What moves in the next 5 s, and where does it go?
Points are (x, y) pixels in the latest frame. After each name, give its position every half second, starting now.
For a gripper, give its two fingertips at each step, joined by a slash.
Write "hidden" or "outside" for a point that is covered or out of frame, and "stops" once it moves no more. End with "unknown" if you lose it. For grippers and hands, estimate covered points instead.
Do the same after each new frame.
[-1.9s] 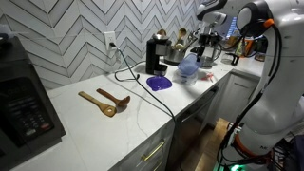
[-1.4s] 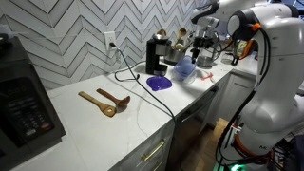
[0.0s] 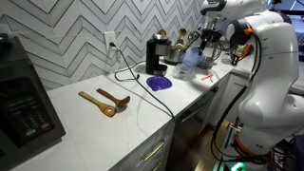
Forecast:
translucent blue lid: (192, 58) (188, 61) (187, 62) (188, 64) (190, 66) (192, 64) (193, 65) (192, 67) (192, 68) (191, 70) (191, 73)
clear plastic container: (184, 73) (183, 73) (183, 73) (184, 74) (186, 77) stops
gripper: (200, 56)/(200, 56) (196, 58)/(196, 58) (195, 59)/(195, 59) (196, 61)/(196, 61) (197, 62)/(197, 61) (199, 61)/(199, 61) (200, 60)/(200, 59) (199, 62)/(199, 62) (198, 64)/(198, 64) (198, 65)/(198, 65) (198, 68)/(198, 68)

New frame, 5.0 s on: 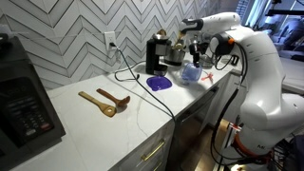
translucent blue lid: (191, 73) (190, 73) (190, 73) (190, 67) (190, 65) (190, 68) (189, 69) (189, 71) stops
gripper: (198, 68)/(198, 68) (197, 69)/(198, 69) (197, 69)/(198, 68) (198, 65)/(198, 64) (198, 62)/(198, 61) (198, 64)/(198, 64) (198, 64)/(198, 64) (197, 65)/(198, 62) (197, 65)/(197, 60) (196, 65)/(196, 60) (193, 64)/(191, 61)

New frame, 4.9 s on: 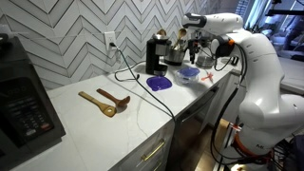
gripper: (193, 64)/(192, 61) (192, 61)/(190, 59) (196, 60)/(192, 59) (195, 65)/(191, 65) (193, 71)/(190, 72) (194, 69)/(191, 70) (194, 69)/(190, 70) (192, 68)/(189, 70) (191, 68)/(188, 69) stops

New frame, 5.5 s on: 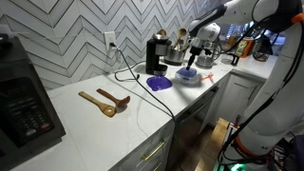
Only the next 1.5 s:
gripper: (189, 68)/(188, 70) (189, 68)/(189, 71) (194, 61)/(193, 64) (203, 50)/(201, 53)

